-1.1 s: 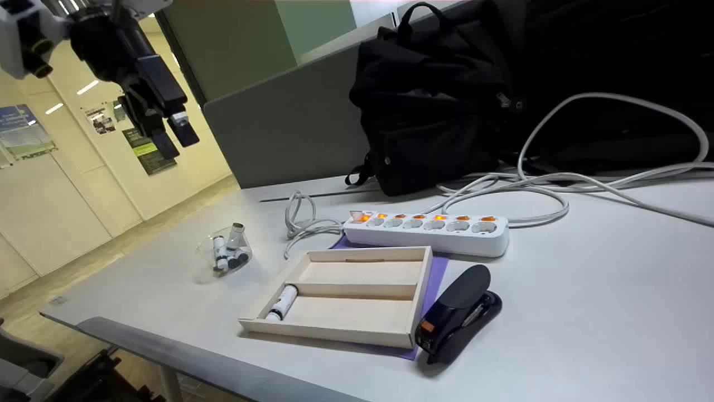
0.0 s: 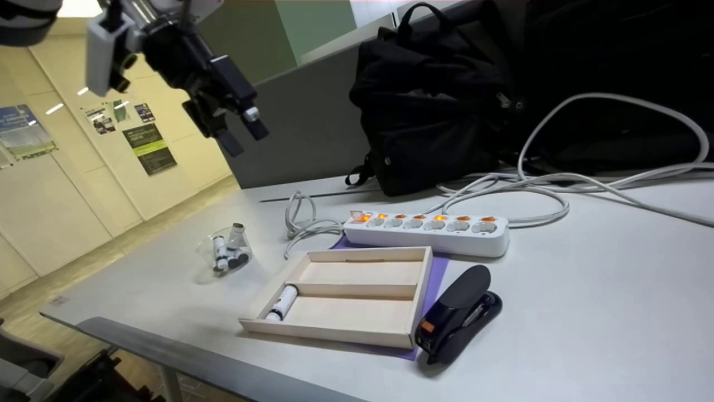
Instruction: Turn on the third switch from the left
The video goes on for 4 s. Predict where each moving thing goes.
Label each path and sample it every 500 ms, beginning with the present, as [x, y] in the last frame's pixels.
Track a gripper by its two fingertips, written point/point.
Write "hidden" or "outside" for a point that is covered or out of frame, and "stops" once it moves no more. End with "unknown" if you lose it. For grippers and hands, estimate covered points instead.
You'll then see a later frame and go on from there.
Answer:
robot gripper: [236, 154]/[262, 136] [311, 162]/[342, 146] [356, 161]/[376, 148] [394, 175]/[401, 170] [404, 194]/[407, 193] [402, 203]/[406, 202] [400, 213]/[404, 212] stops

